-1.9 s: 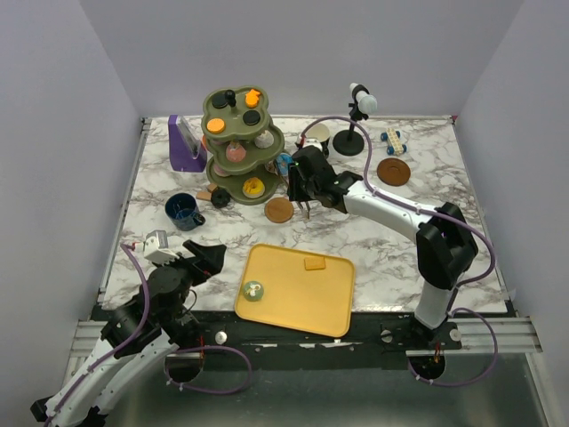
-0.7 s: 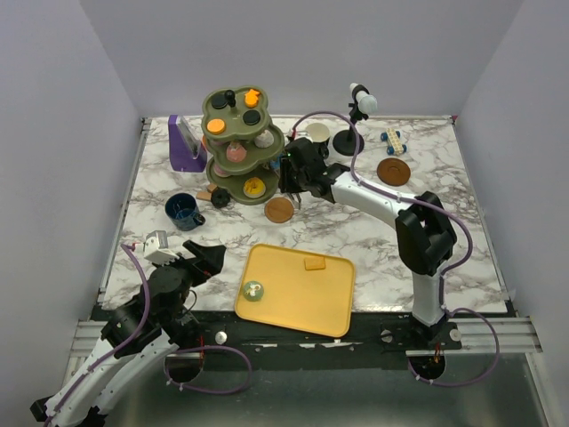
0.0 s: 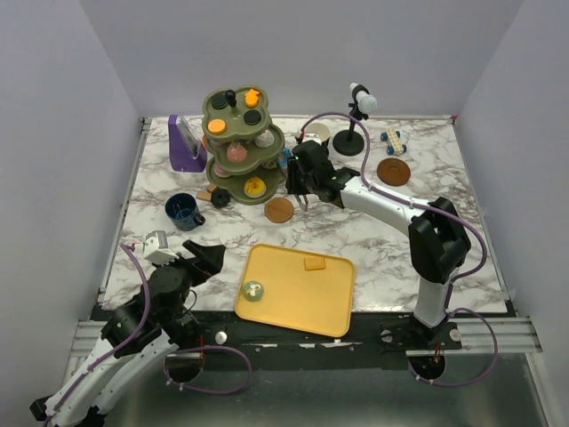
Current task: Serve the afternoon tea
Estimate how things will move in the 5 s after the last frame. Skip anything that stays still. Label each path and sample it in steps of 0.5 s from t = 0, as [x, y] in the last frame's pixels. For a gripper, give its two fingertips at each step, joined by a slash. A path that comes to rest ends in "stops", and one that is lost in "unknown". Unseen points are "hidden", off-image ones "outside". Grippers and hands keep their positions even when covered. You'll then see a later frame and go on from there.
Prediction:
metal tongs: [294, 184] [293, 185] [286, 181] [284, 179] [289, 176] [288, 174] stops
robot's right gripper: [288, 185]/[300, 184] [287, 188]/[298, 187] [277, 185]/[288, 184] [277, 185]/[288, 184] [287, 179]/[298, 178] [282, 178]/[293, 177] [272, 179]/[282, 178] [271, 181]/[281, 180] [277, 175]/[287, 175] [276, 175]/[290, 174] [274, 176]/[293, 175]

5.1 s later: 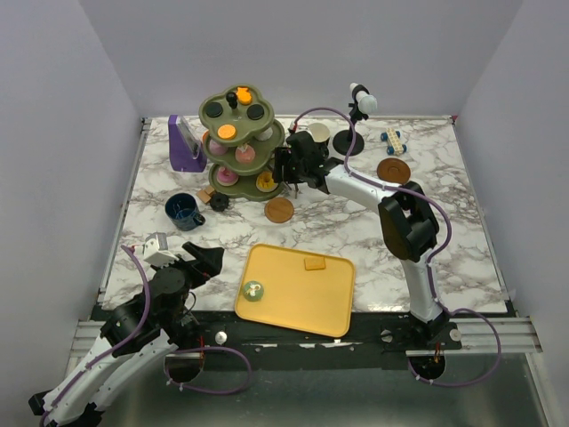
metal tongs: [284, 173] [293, 175] [310, 189] [299, 237] [288, 290] [289, 291] [286, 290] [287, 295] [288, 301] [290, 296] [294, 256]
green cupcake: [253, 291] [253, 291] [253, 291] [253, 291] [253, 291] [253, 291] [253, 291] [253, 291] [253, 291] [255, 283] [259, 229]
robot's right gripper: [275, 176]/[294, 175] [283, 179]/[303, 179] [302, 192]/[321, 192] [296, 240]/[313, 231] [287, 303]/[300, 285] [288, 304]/[302, 284] [286, 306]/[300, 286] [287, 312]/[301, 293] [286, 314]/[299, 297] [290, 307]/[298, 296] [288, 270]/[298, 261]

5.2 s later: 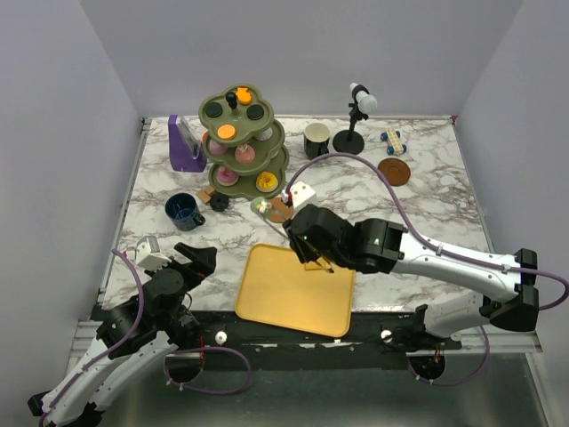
metal tongs: [296, 239] [293, 213] [290, 187] [287, 164] [281, 158] [281, 157] [288, 155] stops
green cupcake: [260, 206] [264, 181] [268, 156] [270, 135] [266, 132] [266, 129] [273, 126] stops
robot's right gripper: [293, 243]/[304, 235] [293, 192]/[303, 188] [287, 168]/[297, 166] [281, 169]/[291, 167] [273, 163]/[282, 160] [270, 161]/[279, 159] [282, 157]/[292, 155] [278, 157]/[287, 155] [271, 157]/[280, 155] [274, 158]/[284, 156] [278, 159]/[288, 157]

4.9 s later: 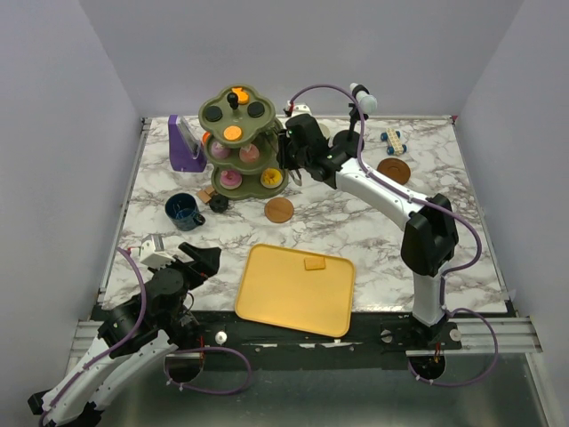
metal tongs: [286, 155] [285, 155] [290, 156] [311, 174] [331, 213] [313, 241] [296, 269] [295, 283] [291, 285] stops
robot's left gripper: [196, 260]/[217, 248] [196, 260]/[218, 248] [196, 260]/[218, 249] [196, 261]/[217, 249] [191, 256]/[213, 243] [180, 243]/[206, 231] [174, 243]/[200, 232] [177, 245]/[203, 234] [179, 245]/[205, 234] [181, 244]/[207, 233] [190, 238]/[219, 228]
robot's right gripper: [278, 159]/[288, 157] [276, 159]/[291, 156] [277, 157]/[296, 154] [303, 182]/[323, 179] [329, 228]/[347, 223] [318, 250]/[333, 245] [291, 280]/[304, 269] [296, 297]/[308, 284] [293, 300]/[311, 283] [288, 290]/[309, 271] [310, 217]/[336, 215]

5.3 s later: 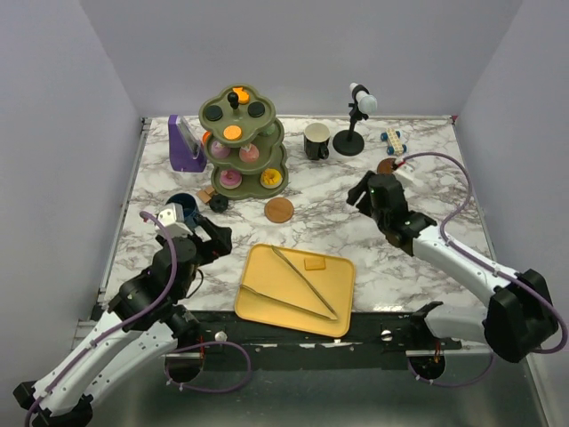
dark brown wooden coaster: [393, 172] [393, 172] [393, 172] [392, 172] [367, 182] [344, 189] [322, 195] stops
robot's left gripper: [201, 237]/[228, 228] [215, 247]/[239, 241] [214, 250]/[238, 244] [216, 251]/[240, 244] [220, 250]/[244, 243] [219, 252]/[242, 245] [209, 255]/[232, 246] stops
robot's right gripper: [351, 191]/[368, 201] [366, 163]/[381, 174] [378, 158]/[393, 171] [371, 158]/[387, 171] [349, 168]/[363, 180] [310, 188]/[324, 195] [304, 191]/[321, 197] [315, 165]/[333, 168] [313, 148]/[331, 146] [318, 152]/[333, 150] [321, 152]/[328, 151]

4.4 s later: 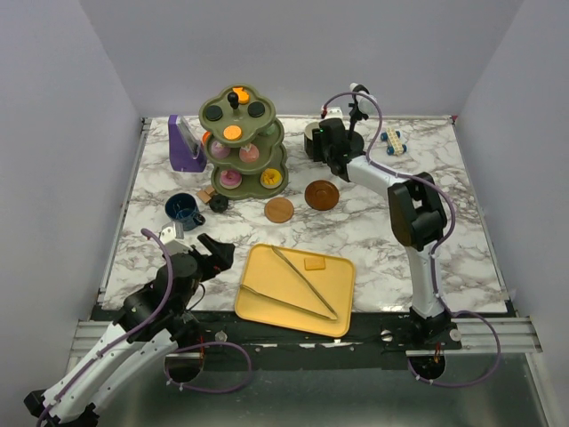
dark mug with cream interior: [317, 141] [317, 141] [322, 145] [326, 143] [317, 157] [291, 186] [288, 224] [284, 231] [282, 228] [279, 227] [276, 226]
robot's left gripper: [207, 254]/[231, 244] [209, 253]/[232, 243] [208, 252]/[231, 242] [207, 251]/[230, 242] [208, 251]/[230, 241] [210, 246]/[234, 239] [238, 224]/[264, 231] [256, 225]/[278, 233] [256, 223]/[276, 228] [258, 215]/[275, 219] [265, 215]/[266, 216]
robot's right gripper: [318, 152]/[333, 150] [322, 152]/[328, 151] [324, 153]/[328, 152] [328, 153]/[332, 152] [322, 168]/[326, 167] [300, 202]/[304, 199] [302, 236]/[304, 231] [298, 242]/[301, 237] [297, 240]/[299, 235] [294, 238]/[297, 234] [287, 238]/[291, 234]

